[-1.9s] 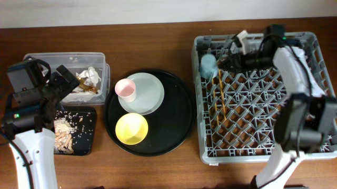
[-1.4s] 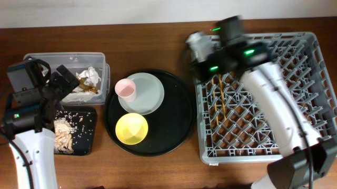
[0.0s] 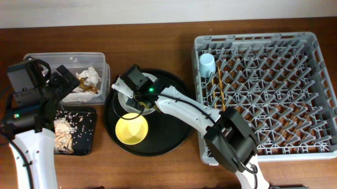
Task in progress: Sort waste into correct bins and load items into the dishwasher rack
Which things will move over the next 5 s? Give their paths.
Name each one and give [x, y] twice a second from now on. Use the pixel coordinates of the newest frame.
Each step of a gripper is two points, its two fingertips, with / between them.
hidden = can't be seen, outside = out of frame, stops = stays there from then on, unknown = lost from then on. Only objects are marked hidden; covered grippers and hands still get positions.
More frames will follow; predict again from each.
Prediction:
pink cup: hidden [204, 79] [197, 79] [180, 87] [175, 104] [184, 119] [186, 110] [187, 107] hidden hidden hidden
robot's right gripper: [134, 95]/[134, 95] [194, 77]/[194, 77] [204, 86]/[204, 86] [213, 88]/[214, 88] [201, 76]/[202, 75] [158, 121]/[170, 113] [165, 132]/[178, 134] [173, 109]/[186, 111] [172, 97]/[191, 95] [170, 95]/[180, 89] [175, 103]/[179, 99]

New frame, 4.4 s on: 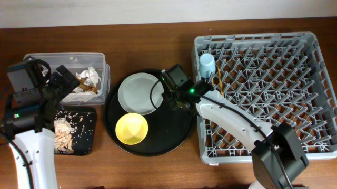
pink cup: hidden hidden hidden hidden [192, 79] [199, 85] [200, 85] [208, 86] [211, 88] stops
robot's right gripper: [169, 97]/[183, 89] [174, 101]/[180, 97] [177, 104]/[179, 102] [178, 102]/[178, 102] [191, 81]/[191, 80] [206, 89]/[206, 89] [212, 90]/[213, 88] [215, 95]/[218, 93] [233, 80]/[236, 81] [162, 113]/[167, 107] [124, 149]/[128, 138]

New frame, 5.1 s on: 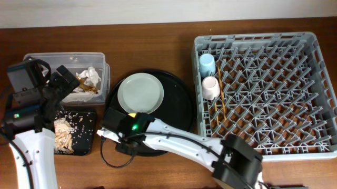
yellow bowl: [132, 129] [132, 129] hidden [215, 83] [210, 106] [210, 113] [198, 116] [189, 120] [185, 122] stops
robot's right gripper: [124, 148]/[128, 137] [128, 145]/[129, 143] [160, 105]/[160, 104] [215, 80]/[215, 80] [217, 103]/[217, 103] [216, 110]/[216, 110] [220, 110]/[220, 110] [218, 87]/[221, 86] [158, 124]/[177, 108] [161, 129]/[164, 127] [170, 131]/[174, 128]

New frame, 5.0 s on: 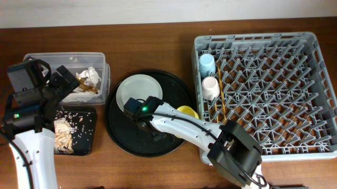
light blue cup: [207, 65] [207, 65] [207, 66] [207, 68] [206, 72] [206, 72] [206, 72] [206, 72] [206, 72] [206, 72] hidden
pink cup: [211, 88] [211, 88] [211, 88] [212, 91] [214, 95] [214, 95] [214, 95] [214, 95] [214, 95] [214, 95] hidden
yellow bowl: [185, 122] [184, 121] [185, 119] [182, 117] [181, 112] [204, 92] [215, 110] [224, 122] [229, 125] stops
robot's right gripper: [170, 131]/[174, 128] [174, 136]/[179, 133] [175, 133]/[179, 131] [178, 130]/[178, 130] [155, 118]/[155, 118] [200, 85]/[200, 85] [218, 102]/[219, 102] [228, 112]/[228, 113] [250, 107]/[252, 112] [224, 95]/[232, 95] [208, 114]/[217, 110]

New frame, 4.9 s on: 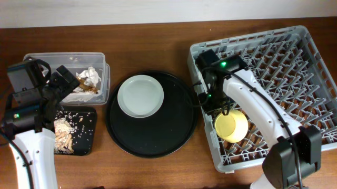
yellow bowl: [231, 125] [230, 125] [223, 121] [221, 119] stops
pale grey plate: [141, 96] [141, 96] [140, 96] [138, 96] [138, 96] [138, 96] [146, 85] hidden [238, 57] stops
robot's right gripper: [208, 112]/[218, 109] [204, 113]/[206, 113] [199, 106]/[201, 106] [194, 92]/[201, 92] [160, 80]/[168, 78] [155, 94]/[162, 92] [167, 69]/[167, 69] [259, 38]/[259, 38] [265, 49]/[265, 49] [255, 50]/[265, 49] [209, 51]/[237, 52]

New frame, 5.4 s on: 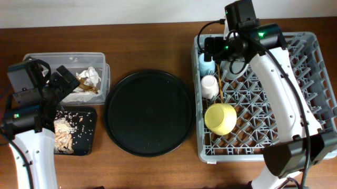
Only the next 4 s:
robot's left gripper: [46, 94]/[70, 74] [46, 94]/[69, 74] [46, 94]/[69, 74] [46, 94]/[70, 74] [46, 94]/[69, 74] [46, 94]/[69, 74] [52, 91]/[77, 72] [65, 115]/[97, 104] [74, 107]/[102, 105]
robot's right gripper: [206, 52]/[233, 53] [254, 43]/[293, 47] [326, 143]/outside [265, 104]/[294, 106] [246, 111]/[270, 115] stops

